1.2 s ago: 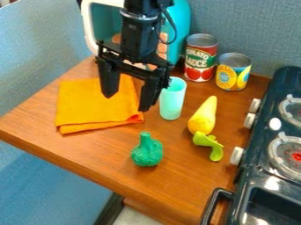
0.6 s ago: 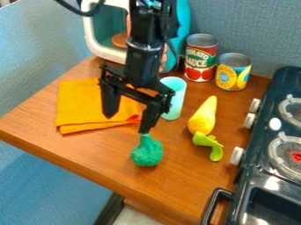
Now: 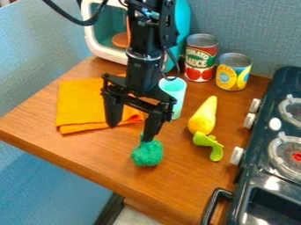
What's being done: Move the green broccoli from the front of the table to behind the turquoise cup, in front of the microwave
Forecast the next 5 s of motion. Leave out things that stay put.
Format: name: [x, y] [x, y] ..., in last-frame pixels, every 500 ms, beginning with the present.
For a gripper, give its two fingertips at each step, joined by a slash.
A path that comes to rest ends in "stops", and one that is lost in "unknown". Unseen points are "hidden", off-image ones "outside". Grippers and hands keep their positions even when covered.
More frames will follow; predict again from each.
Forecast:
green toy broccoli: [147, 151] [147, 151] [147, 151] [147, 151] [148, 151] [150, 136] [151, 83] [142, 58] [145, 63] [149, 74] [153, 85]
black robot gripper: [112, 127]/[146, 142] [115, 131]/[148, 144] [119, 137]/[152, 149] [127, 141]/[152, 150] [138, 143]/[151, 148] [139, 128]/[152, 133] [139, 75]/[152, 79] [130, 50]/[141, 54] [135, 56]/[145, 59] [141, 66]/[151, 69] [147, 76]/[157, 79]

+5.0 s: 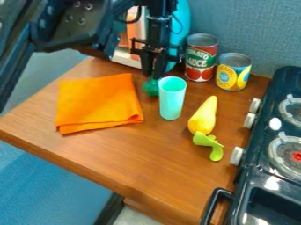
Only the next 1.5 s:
black robot gripper: [147, 76]/[157, 79] [147, 78]/[160, 81] [135, 75]/[157, 80] [111, 57]/[137, 61]

